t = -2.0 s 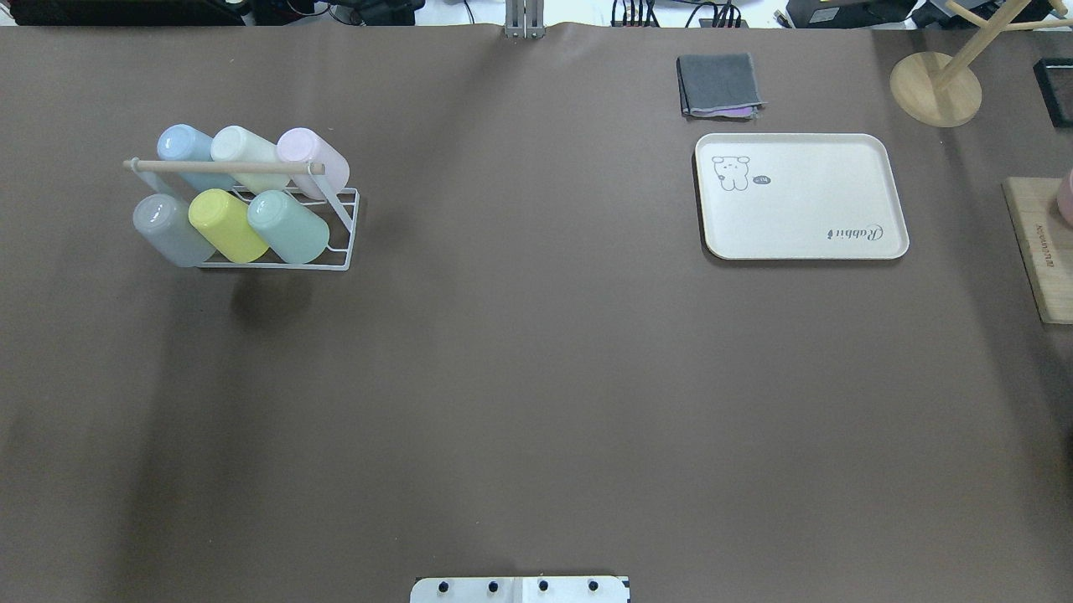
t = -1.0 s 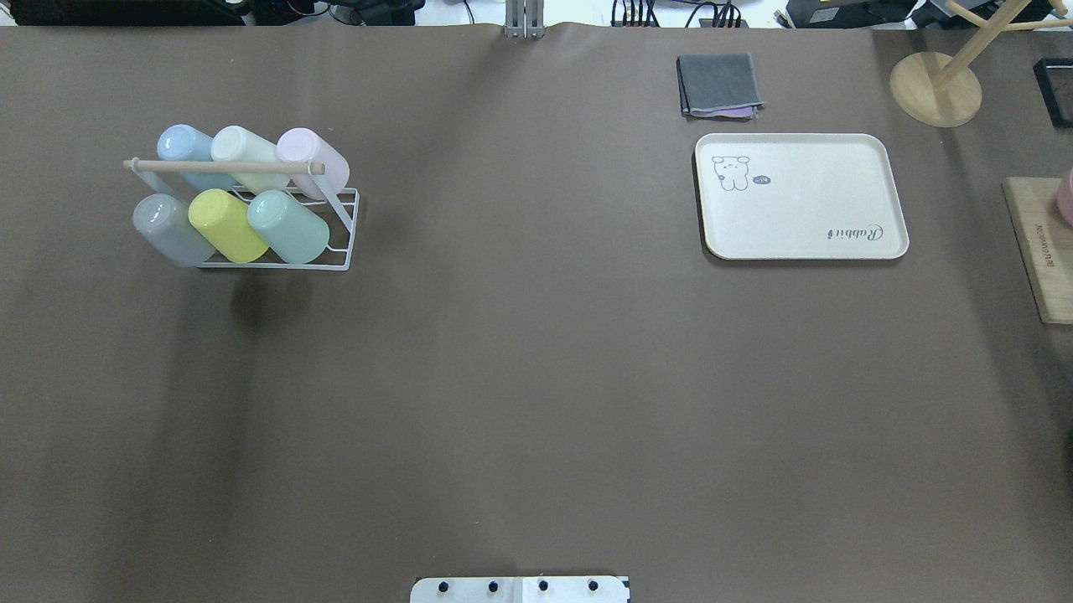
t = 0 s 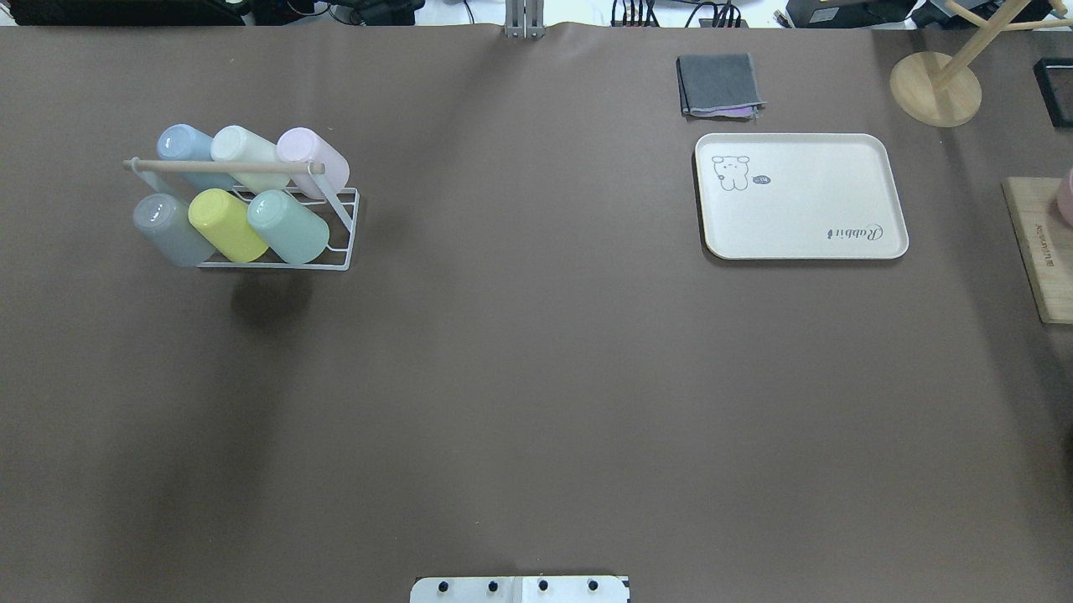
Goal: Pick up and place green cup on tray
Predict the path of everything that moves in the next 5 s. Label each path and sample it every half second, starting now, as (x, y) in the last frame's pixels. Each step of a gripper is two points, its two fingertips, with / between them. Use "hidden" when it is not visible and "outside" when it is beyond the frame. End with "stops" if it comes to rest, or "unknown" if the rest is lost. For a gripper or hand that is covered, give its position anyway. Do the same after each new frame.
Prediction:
robot's left gripper: outside outside outside outside outside/(34, 270) (71, 197)/(132, 241) (169, 184)/(225, 232) (253, 201)/(292, 269) (269, 186)/(273, 261) (285, 186)/(266, 256) (307, 196)/(284, 261)
robot's right gripper: outside outside outside outside outside (1031, 215)/outside (931, 190)/(991, 196) (885, 179)/(939, 181) (879, 188)/(929, 189) (874, 200)/(917, 200) (878, 203)/(908, 203)

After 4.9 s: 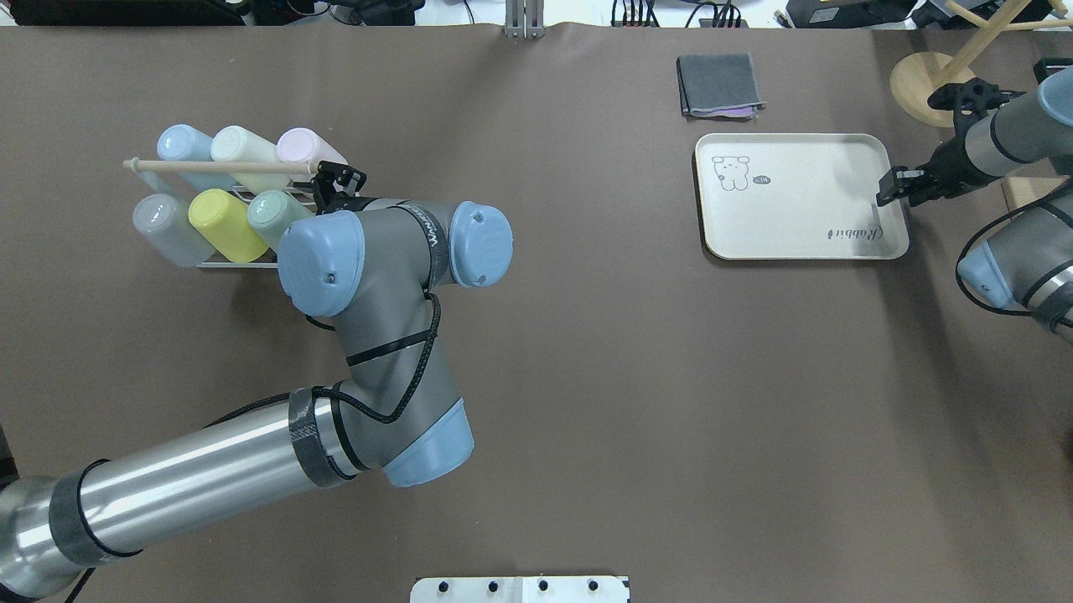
green cup: (288, 226) (288, 226) (288, 226) (288, 226) (288, 226) (288, 226) (288, 226) (288, 223) (286, 218) (282, 213) (277, 208)
white rectangular tray: (801, 196) (801, 196) (801, 196) (803, 196) (806, 190) (808, 183) (810, 161) (786, 139) (721, 141) (633, 158) (599, 159)
robot's left gripper: (300, 191)/(280, 257) (317, 201)/(283, 263) (318, 198)/(277, 255) (330, 209)/(289, 263) (337, 206)/(293, 255) (328, 201)/(284, 250) (320, 199)/(275, 247) (311, 192)/(268, 238) (298, 184)/(255, 229) (288, 185)/(253, 220) (281, 180)/(247, 215)
robot's right gripper: (876, 202)/(910, 202) (879, 205)/(906, 206) (882, 207)/(904, 208) (885, 209)/(904, 209) (892, 208)/(896, 208) (901, 186)/(905, 186) (910, 159)/(912, 159) (895, 135)/(898, 135) (843, 136)/(845, 137) (739, 161)/(742, 162) (703, 178)/(705, 179)

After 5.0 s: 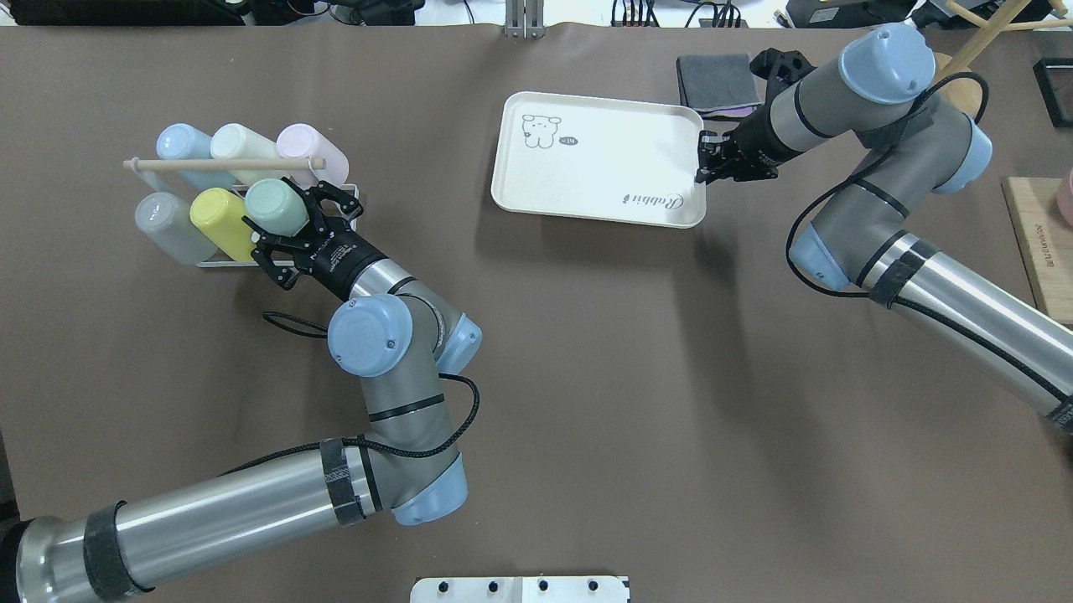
green cup: (277, 208) (258, 192) (259, 229) (317, 275) (379, 263) hidden (506, 173) (527, 174) (542, 180) (549, 192) (549, 204)
white rectangular tray: (599, 159) (575, 161) (549, 187) (544, 211) (542, 213) (537, 207) stops
robot's left gripper: (281, 180)/(247, 215) (260, 163)/(221, 201) (245, 187)/(221, 239) (306, 246)/(323, 295) (354, 251)/(384, 291) (420, 235)/(463, 258) (475, 178)/(522, 192) (503, 160)/(550, 168) (525, 176)/(570, 182) (532, 192)/(575, 199) (531, 202)/(574, 209)
robot's right gripper: (703, 178)/(705, 179) (681, 182)/(684, 183) (651, 203)/(654, 204) (642, 220)/(645, 220) (642, 221)/(645, 222) (635, 216)/(638, 217) (633, 216)/(635, 216) (616, 214)/(643, 222) (644, 182)/(694, 197) (730, 142)/(789, 153) (855, 141)/(931, 132)

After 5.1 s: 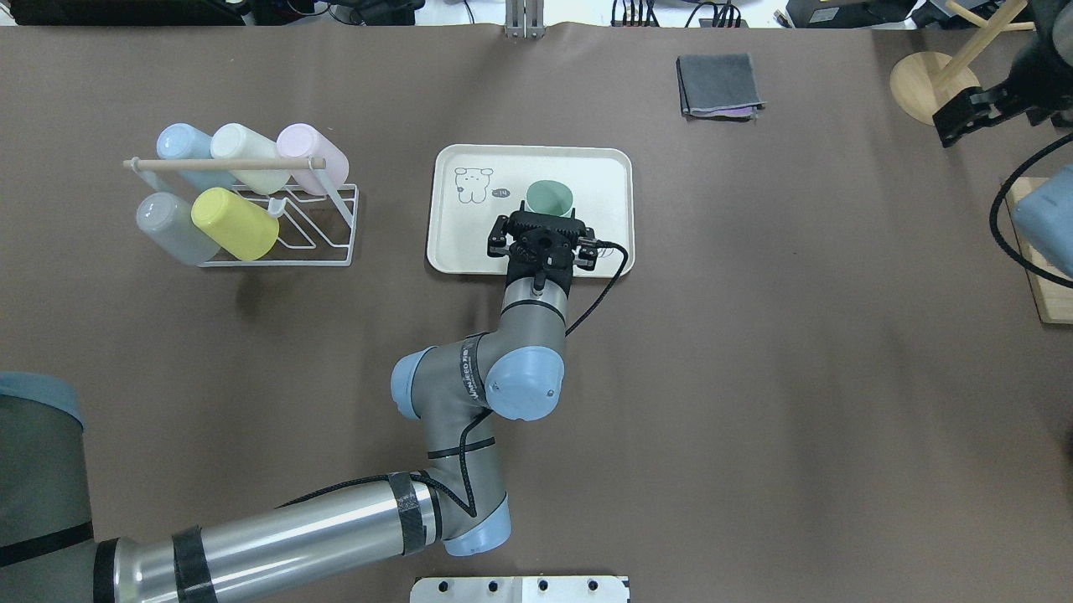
green cup: (548, 208) (534, 183) (525, 162) (525, 169) (525, 183) (526, 189) (531, 201) hidden hidden hidden (531, 211)
robot's left gripper: (529, 202)/(571, 209) (518, 184)/(561, 189) (502, 157)/(544, 162) (508, 166)/(549, 168) (507, 180)/(548, 180) (509, 185)/(550, 185) (507, 198)/(564, 198) (511, 188)/(571, 192) (518, 173)/(579, 186) (536, 126)/(599, 148) (451, 30)/(512, 54)
robot's right gripper: (906, 140)/(985, 125) (1047, 132)/outside outside outside outside outside outside outside outside outside outside

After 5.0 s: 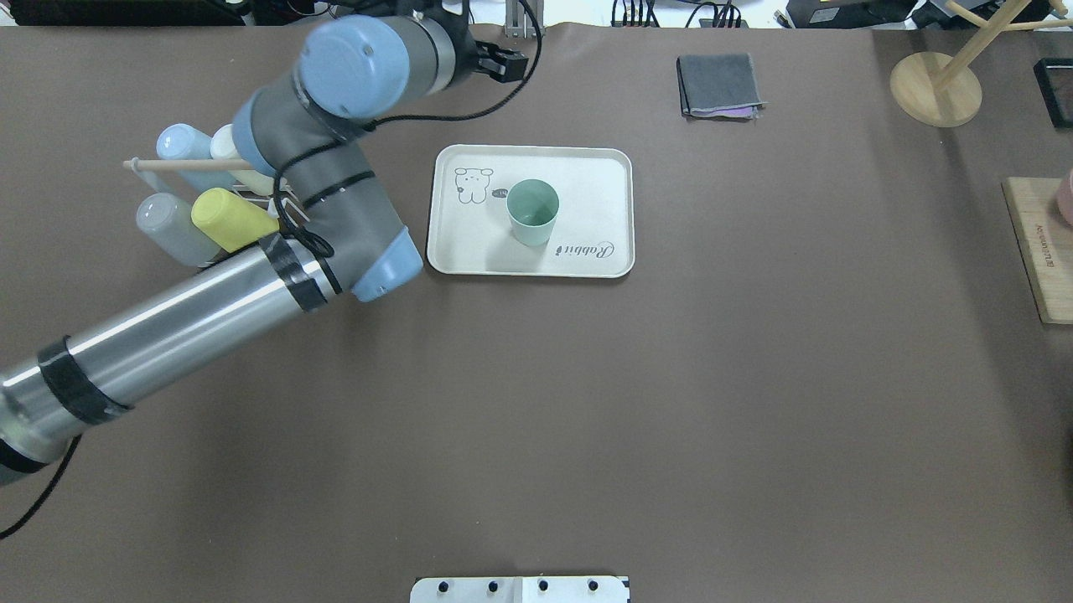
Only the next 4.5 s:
robot's left gripper: (451, 30)/(512, 54) outside/(330, 22) outside/(67, 39) outside outside outside outside outside outside outside

